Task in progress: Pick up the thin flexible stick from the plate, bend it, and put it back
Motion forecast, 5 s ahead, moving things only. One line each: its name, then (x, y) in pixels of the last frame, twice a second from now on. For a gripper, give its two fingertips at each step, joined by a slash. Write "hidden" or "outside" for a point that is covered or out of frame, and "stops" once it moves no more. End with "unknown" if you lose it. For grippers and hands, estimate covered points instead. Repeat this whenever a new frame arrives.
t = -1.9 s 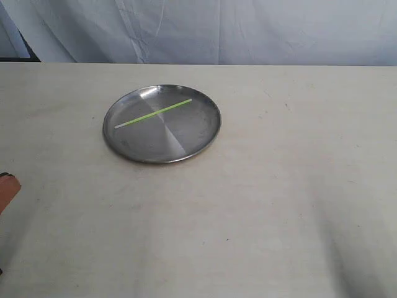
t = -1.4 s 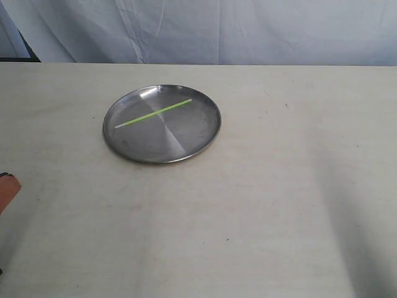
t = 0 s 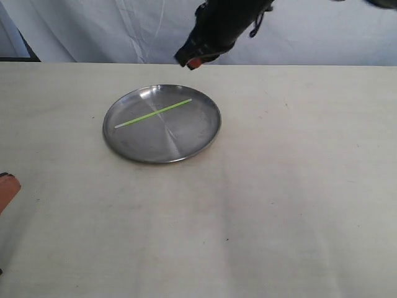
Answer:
thin green glow stick: (153, 114) (153, 114) (153, 114) (156, 114) (155, 114) (155, 114) (155, 114) (150, 121) (151, 127) (151, 131) (152, 127)
round metal plate: (162, 124) (162, 124) (162, 124) (162, 124) (162, 124) (161, 124) (161, 125) (154, 131) (153, 135) stops
robot's right gripper: (190, 66)/(190, 66) (166, 98)/(176, 85) (171, 108)/(176, 99) (179, 123)/(185, 116) (183, 130)/(184, 128) (181, 98)/(181, 98) (183, 109)/(183, 109) (179, 99)/(179, 99) (177, 114)/(177, 114) (181, 116)/(181, 116) (181, 122)/(189, 106)

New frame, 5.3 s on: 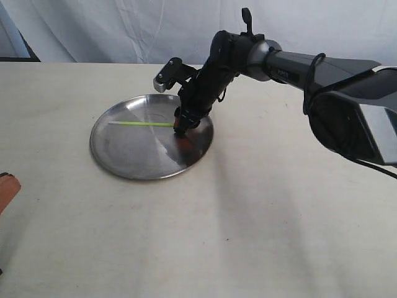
thin green glow stick: (153, 124) (154, 122) (160, 120) (163, 122) (162, 129) (164, 130) (167, 122) (170, 119) (169, 105) (162, 92) (153, 84)
robot's left gripper: (15, 181)/(15, 181) (15, 181)/(15, 181) (15, 181)/(15, 181) (15, 181)/(15, 181) (15, 181)/(15, 181) (15, 181)/(15, 181) (15, 181)/(15, 181) (15, 181)/(15, 181) (15, 181)/(15, 181) (15, 181)/(15, 181) (5, 179)/(6, 180)
robot's right gripper: (176, 131)/(183, 119) (182, 131)/(182, 130) (187, 130)/(187, 129) (187, 128)/(188, 127) (177, 125)/(177, 125) (175, 129)/(184, 115) (186, 132)/(195, 121) (193, 131)/(194, 130) (188, 124)/(189, 123) (178, 118)/(180, 117) (174, 100)/(175, 99)

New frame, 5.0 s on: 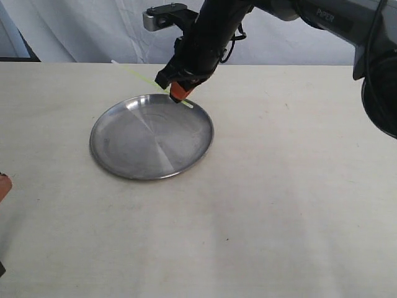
thin green glow stick: (153, 84) (130, 105) (109, 119) (77, 111) (52, 111) (37, 122) (26, 132) (33, 136) (40, 141) (46, 150) (46, 158)
robot's left gripper: (5, 179)/(6, 180) (2, 166)/(3, 166) outside outside (24, 125)/(32, 104) (15, 103)/(16, 102) (16, 107)/(18, 106) (27, 109)/(28, 108) (36, 103)/(37, 102) (39, 114)/(39, 113) (35, 134)/(38, 130)
robot's right gripper: (174, 100)/(175, 99) (162, 141)/(163, 140) (135, 137)/(136, 136) (111, 124)/(112, 123) (62, 157)/(64, 156) (56, 151)/(58, 151) (51, 144)/(52, 143) (42, 178)/(60, 162) (58, 203)/(69, 192) (62, 212)/(63, 211) (65, 219)/(66, 218)

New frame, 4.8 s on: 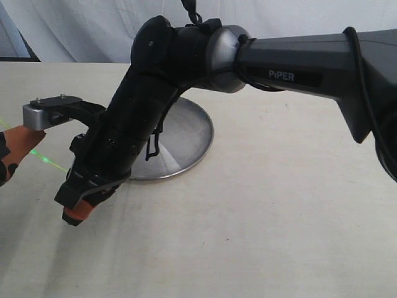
thin green glow stick: (46, 160) (45, 155) (43, 154) (41, 153) (40, 151) (42, 148) (44, 144) (49, 141) (67, 130) (120, 94) (139, 101)
robot's left gripper: (39, 132)/(40, 131) (24, 137)/(37, 122) (8, 108)/(9, 106) (19, 127)/(22, 126) (6, 90)/(7, 88) (2, 77)/(3, 76) (5, 79)/(6, 77) (16, 107)/(32, 104) (16, 115)/(35, 110) stops
robot's right gripper: (67, 220)/(68, 219) (65, 219)/(66, 218) (62, 217)/(63, 216) (63, 216)/(64, 215) (65, 210)/(66, 209) (67, 203)/(67, 202) (66, 199)/(67, 198) (76, 211)/(77, 210) (98, 196)/(98, 195) (150, 148)/(151, 148) (155, 147)/(156, 146)

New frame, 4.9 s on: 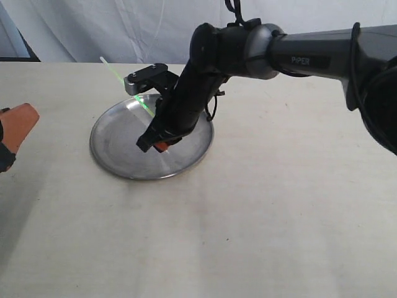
thin green glow stick: (136, 99) (151, 108) (158, 137) stops
robot's left gripper: (16, 117)/(35, 112) (17, 123)/(37, 118) (18, 122)/(35, 118) outside outside outside outside stops
robot's right gripper: (155, 149)/(156, 148) (168, 152)/(171, 150) (180, 134)/(186, 129) (232, 61)/(232, 61) (305, 56)/(305, 56) (318, 63)/(318, 63) (314, 64)/(314, 64) (285, 57)/(285, 57) (330, 26)/(330, 26) outside outside

